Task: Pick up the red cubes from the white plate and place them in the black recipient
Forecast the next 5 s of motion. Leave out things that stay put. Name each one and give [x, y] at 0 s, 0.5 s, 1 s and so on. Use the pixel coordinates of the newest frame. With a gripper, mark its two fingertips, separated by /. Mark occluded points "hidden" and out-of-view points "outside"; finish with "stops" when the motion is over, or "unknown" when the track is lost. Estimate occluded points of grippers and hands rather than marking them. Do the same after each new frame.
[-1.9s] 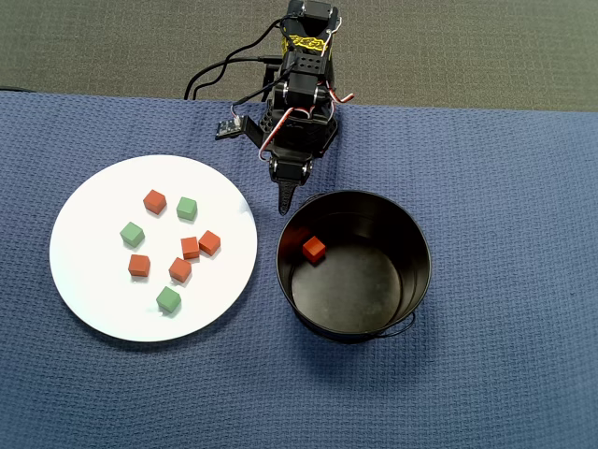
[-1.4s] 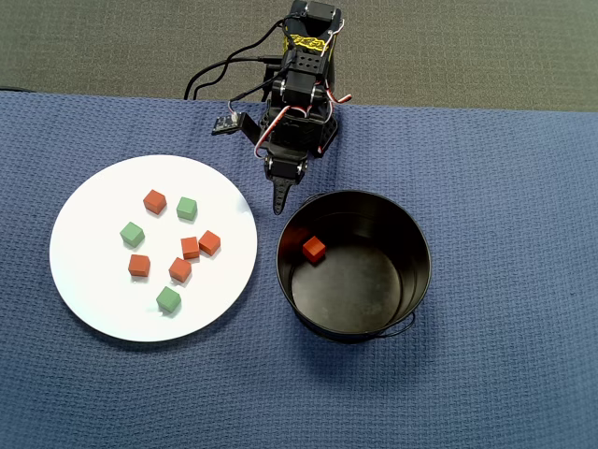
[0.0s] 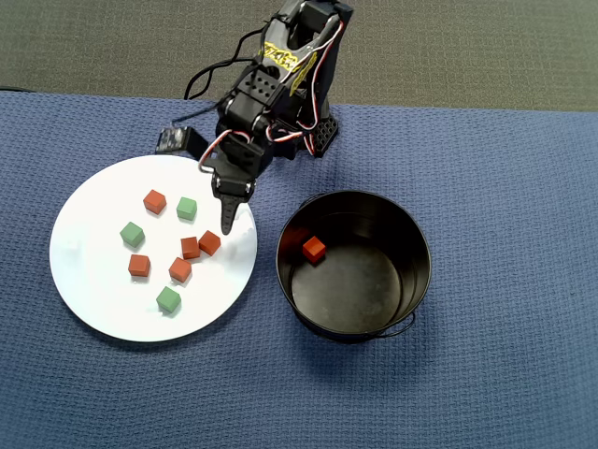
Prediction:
red cube: [209, 242] [209, 242] [209, 242] [209, 243] [208, 243] [203, 239] [229, 217] [291, 208] [345, 264] [356, 275] [356, 275]
gripper: [230, 210]/[227, 227] [228, 210]/[244, 225] [212, 218]/[231, 231] [197, 233]/[213, 245] [196, 234]/[211, 245] [195, 238]/[206, 247] [211, 221]/[213, 224] [289, 216]/[292, 218] [304, 244]/[327, 268] [190, 232]/[194, 252] [186, 230]/[193, 244]

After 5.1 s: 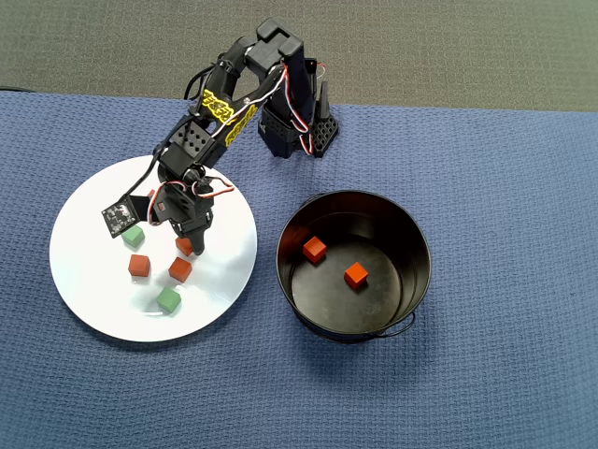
red cube: [356, 275] [356, 275] [356, 275] [362, 272] [369, 268] [366, 268] [366, 268] [366, 268] [366, 268] [367, 267] [372, 265]
red cube: [186, 245] [182, 239] [221, 233] [310, 254] [347, 297] [343, 303] [343, 303] [343, 303] [343, 303] [343, 304] [343, 309]
red cube: [180, 269] [180, 269] [180, 269] [180, 269] [180, 269] [180, 269] [180, 269] [181, 269] [187, 264] [209, 257] [270, 265]
gripper: [186, 233]/[192, 246] [179, 234]/[180, 238] [194, 231]/[195, 234] [341, 234]/[348, 241] [224, 244]/[223, 267] [196, 262]/[184, 277] [207, 265]/[197, 280] [193, 264]/[186, 274] [189, 263]/[187, 265] [229, 249]/[227, 252] [324, 245]/[331, 272]

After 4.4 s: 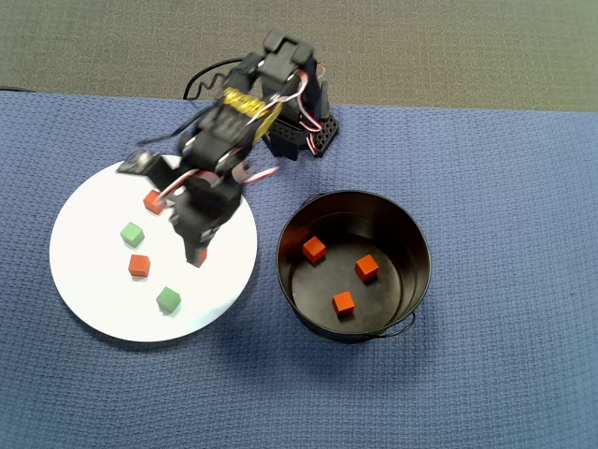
red cube: [366, 268] [371, 265] [375, 263] [379, 261] stops
red cube: [343, 303] [343, 308] [343, 312] stops
red cube: [196, 255] [258, 264] [320, 272] [381, 281] stops
red cube: [139, 266] [139, 266] [139, 266] [139, 266] [139, 266] [139, 266] [141, 263] [141, 262] [135, 258] [216, 245] [341, 270]
gripper: [207, 253]/[205, 255] [344, 242]/[350, 264] [190, 238]/[183, 254] [164, 241]/[162, 260] [145, 248]/[142, 266] [139, 254]/[135, 270] [134, 257]/[132, 263] [145, 257]/[142, 269] [143, 260]/[142, 263] [188, 239]/[187, 242] [316, 239]/[327, 266]

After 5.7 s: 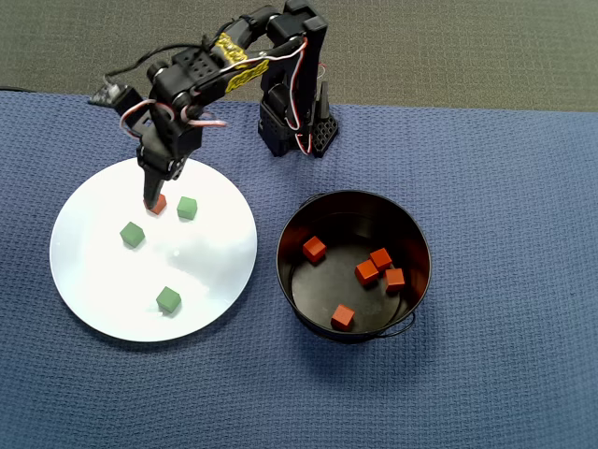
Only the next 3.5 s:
red cube: [155, 201] [155, 201] [156, 200] [157, 197] [170, 192] [307, 235] [307, 261] [308, 287]
gripper: [173, 183]/[159, 201] [169, 186]/[156, 202] [160, 192]/[152, 203] [156, 193]/[154, 196] [157, 183]/[155, 185] [320, 230]/[321, 233] [227, 216]/[225, 220] [253, 219]/[253, 219]

